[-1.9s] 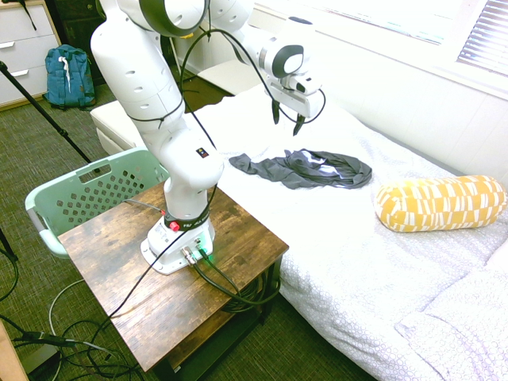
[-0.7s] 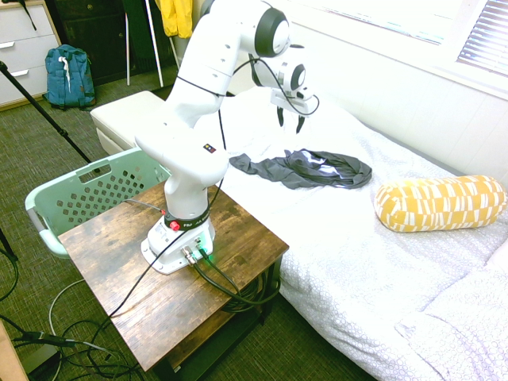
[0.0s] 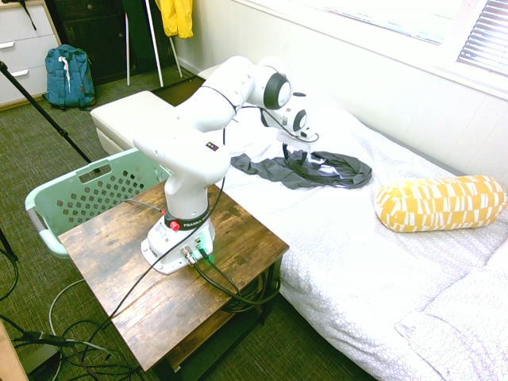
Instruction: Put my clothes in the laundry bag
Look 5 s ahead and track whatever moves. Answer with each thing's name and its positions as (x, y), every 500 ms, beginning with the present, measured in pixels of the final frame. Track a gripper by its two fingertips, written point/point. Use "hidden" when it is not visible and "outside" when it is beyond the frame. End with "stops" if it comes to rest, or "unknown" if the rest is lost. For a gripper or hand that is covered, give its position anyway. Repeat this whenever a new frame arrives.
dark grey garment: (305, 169) (305, 169) (305, 169) (305, 169) (305, 169) (303, 165) (294, 151) (256, 138) (217, 141) (191, 155) (189, 166)
robot gripper: (287, 160)/(302, 166) (290, 165)/(305, 170) (290, 166)/(303, 169) (291, 166)/(299, 168) (293, 165)/(297, 166) (293, 144)/(296, 145) (283, 109)/(287, 110) (233, 83)/(237, 83) (178, 90)/(182, 90) (135, 125)/(140, 125) (113, 146)/(121, 144)

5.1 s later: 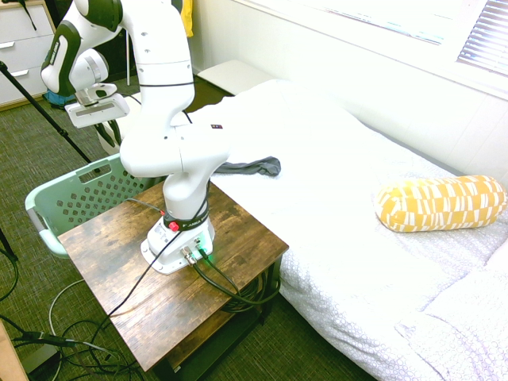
dark grey garment: (191, 167) (191, 167) (191, 167) (191, 167) (191, 167) (191, 167) (191, 167) (190, 165) (188, 162) (177, 164) (161, 170)
robot gripper: (113, 147)/(121, 144) (128, 142)/(144, 139) (160, 144)/(179, 142) (192, 149)/(211, 151) (201, 158)/(219, 162) (200, 166)/(217, 170) (204, 168)/(211, 170) (195, 160)/(199, 162) (181, 150)/(186, 151) (160, 150)/(165, 151) (135, 158)/(140, 158)

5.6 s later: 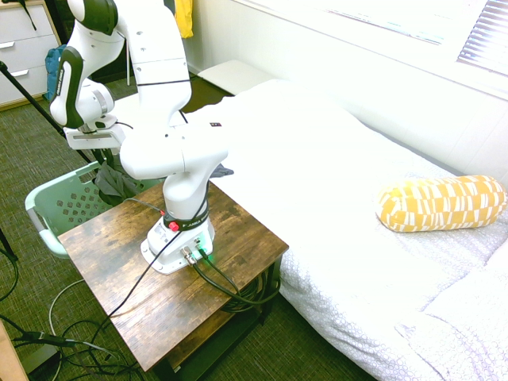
dark grey garment: (141, 177) (150, 190) (156, 198) (156, 198) (156, 198) hidden hidden hidden hidden (159, 190) (147, 201)
robot gripper: (106, 168)/(110, 167) (103, 174)/(113, 173) (120, 169)/(136, 167) (162, 157)/(182, 157) (186, 160)/(206, 163) (192, 169)/(211, 172) (196, 174)/(213, 178) (195, 174)/(208, 177) (199, 173)/(204, 175) (172, 156)/(176, 157) (142, 168)/(147, 168)

